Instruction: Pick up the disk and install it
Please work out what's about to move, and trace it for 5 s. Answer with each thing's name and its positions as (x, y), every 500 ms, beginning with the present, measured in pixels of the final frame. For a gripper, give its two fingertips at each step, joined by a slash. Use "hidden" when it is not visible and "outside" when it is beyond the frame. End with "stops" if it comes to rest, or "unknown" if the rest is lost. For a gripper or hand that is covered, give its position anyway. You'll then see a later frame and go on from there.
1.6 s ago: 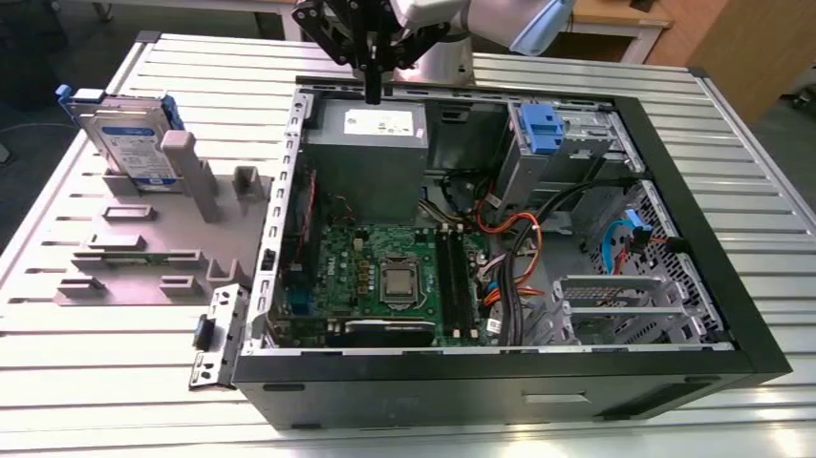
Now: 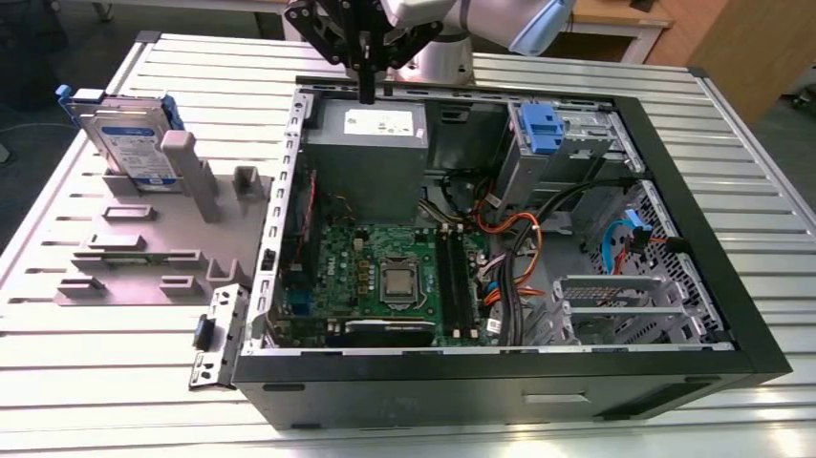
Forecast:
robot gripper: (363, 103)/(371, 103) (359, 103)/(367, 103) (355, 103)/(363, 103) (351, 103)/(358, 103) (350, 103)/(358, 103) (347, 103)/(355, 103) (345, 103)/(353, 103) (343, 103)/(350, 103) stops

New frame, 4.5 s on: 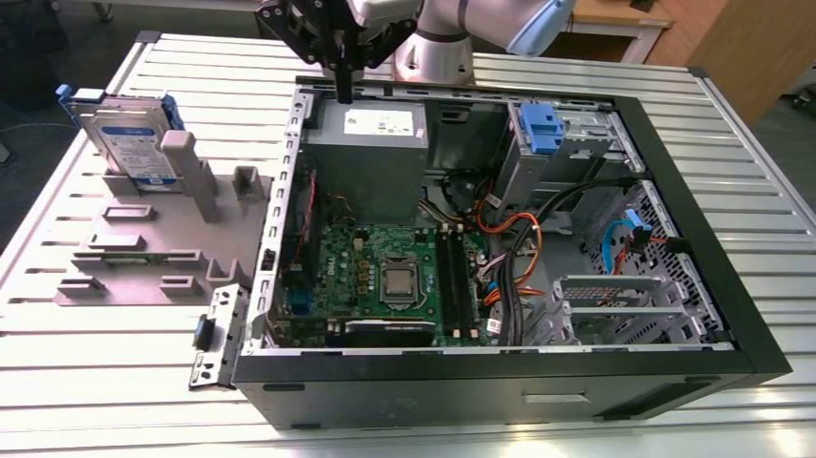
robot gripper: (340, 103)/(348, 103) (337, 103)/(345, 103) (334, 102)/(342, 102) (332, 102)/(339, 102) (329, 102)/(337, 102) (327, 102)/(335, 102) (324, 102)/(332, 102) (322, 102)/(329, 102) stops

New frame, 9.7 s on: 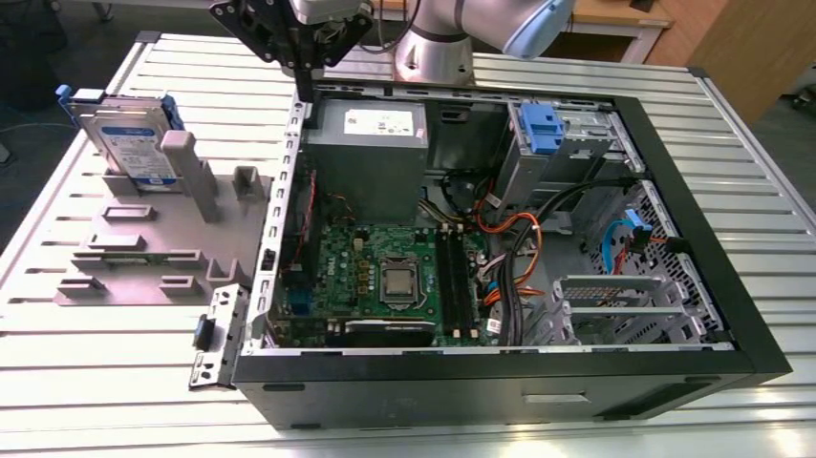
robot gripper: (302, 102)/(310, 102) (301, 102)/(309, 102) (300, 102)/(307, 102) (300, 102)/(307, 102) (297, 101)/(305, 101) (292, 101)/(301, 101) (282, 97)/(291, 97) (272, 93)/(281, 93) (263, 91)/(272, 91) (256, 89)/(265, 89) (253, 89)/(261, 89)

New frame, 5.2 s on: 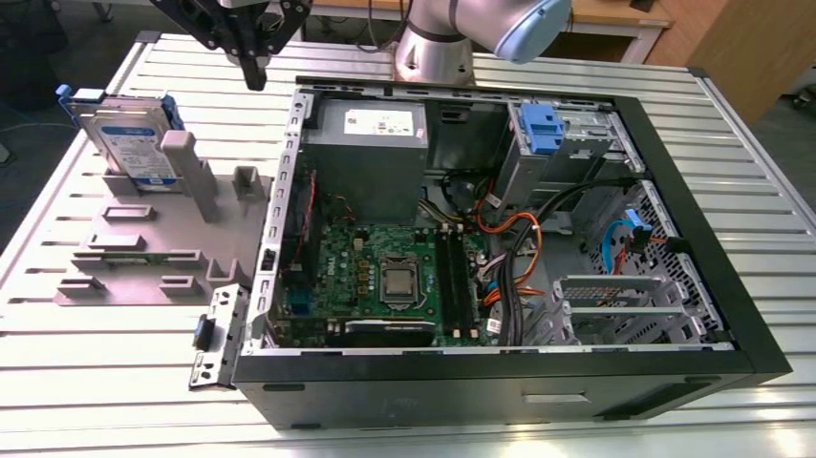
robot gripper: (252, 89)/(260, 89) (252, 89)/(260, 89) (250, 89)/(258, 89) (243, 89)/(252, 89) (241, 89)/(249, 89) (238, 89)/(246, 89) (236, 89)/(244, 89) (234, 88)/(242, 88) (232, 88)/(240, 88) stops

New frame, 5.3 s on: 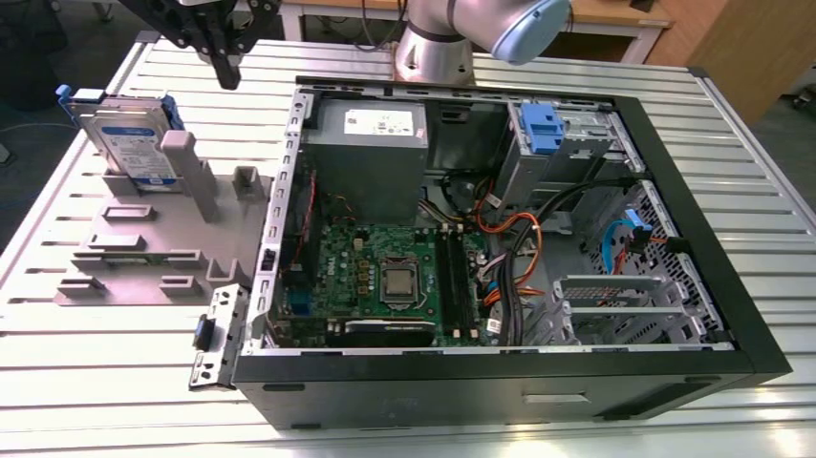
robot gripper: (226, 88)/(233, 88) (226, 88)/(233, 88) (223, 87)/(230, 87) (215, 84)/(223, 84) (207, 82)/(215, 82) (199, 80)/(207, 80) (199, 80)/(207, 80) (195, 80)/(203, 80) (189, 80)/(198, 80) (178, 80)/(187, 80) (167, 79)/(176, 79)

